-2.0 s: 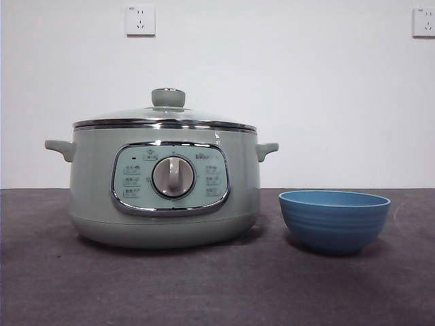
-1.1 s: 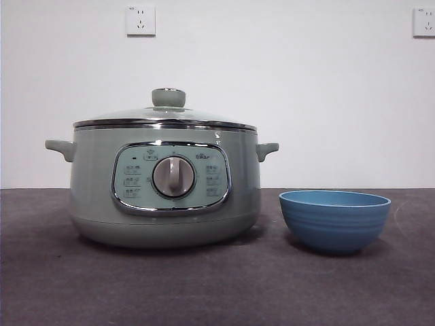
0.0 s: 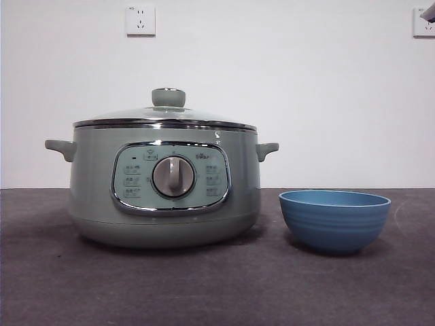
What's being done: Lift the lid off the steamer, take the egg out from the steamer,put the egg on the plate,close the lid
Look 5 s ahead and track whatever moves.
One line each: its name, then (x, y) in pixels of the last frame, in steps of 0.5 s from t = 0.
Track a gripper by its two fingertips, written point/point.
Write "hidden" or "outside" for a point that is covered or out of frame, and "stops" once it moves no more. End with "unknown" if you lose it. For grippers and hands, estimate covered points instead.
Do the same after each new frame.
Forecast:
glass lid with green knob: (165, 113) (165, 113) (165, 113) (165, 113) (165, 113) (165, 113) (165, 113) (164, 109) (160, 75) (105, 1) hidden
left gripper: outside outside (137, 50)/(178, 24) (154, 97)/(196, 81) (152, 110)/(195, 101) (156, 106)/(190, 103) (158, 106)/(190, 102) (157, 101)/(189, 98) (150, 53)/(186, 52) outside outside
right gripper: (401, 0)/(421, 16) (401, 0)/(421, 16) (401, 0)/(421, 16) (401, 0)/(421, 16) (401, 0)/(421, 16) (401, 0)/(421, 16) (401, 0)/(421, 16) (401, 0)/(421, 16) (401, 0)/(421, 16) (361, 0)/(389, 9) (230, 14)/(280, 68)

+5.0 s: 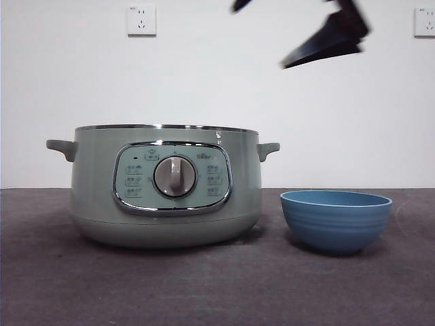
glass lid with green knob: hidden hidden hidden hidden hidden hidden hidden hidden (105, 1) (133, 43) (151, 93)
brown egg: hidden hidden hidden hidden (207, 68) (310, 76) (321, 179) hidden hidden hidden hidden
blue bowl: (335, 221) (335, 221) (335, 221) (335, 221) (335, 221) (335, 221) (335, 221) (334, 221) (327, 221) stops
left gripper: outside outside outside outside outside outside outside outside outside (135, 22)/(170, 22) (149, 73)/(182, 73)
right gripper: (233, 10)/(283, 65) (169, 119)/(220, 136) (150, 173)/(187, 176) (156, 154)/(184, 159) (186, 70)/(219, 79) (288, 82)/(325, 85) (295, 189)/(329, 188) (299, 230)/(331, 229) (290, 131)/(341, 139) outside outside

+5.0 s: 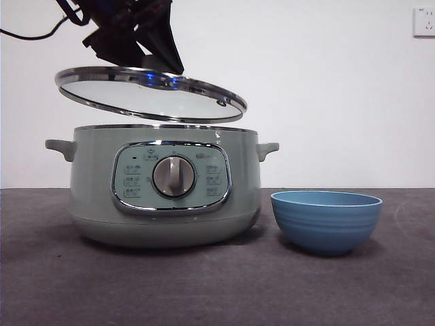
glass lid with green knob: (151, 92) (158, 105) (162, 106) (166, 111) stops
left gripper: (149, 73)/(181, 72) (156, 88)/(188, 88) (159, 90)/(190, 89) (161, 100)/(193, 98) (161, 103)/(193, 102) (159, 105)/(191, 104) (156, 100)/(195, 90) (133, 38)/(174, 16) outside outside outside

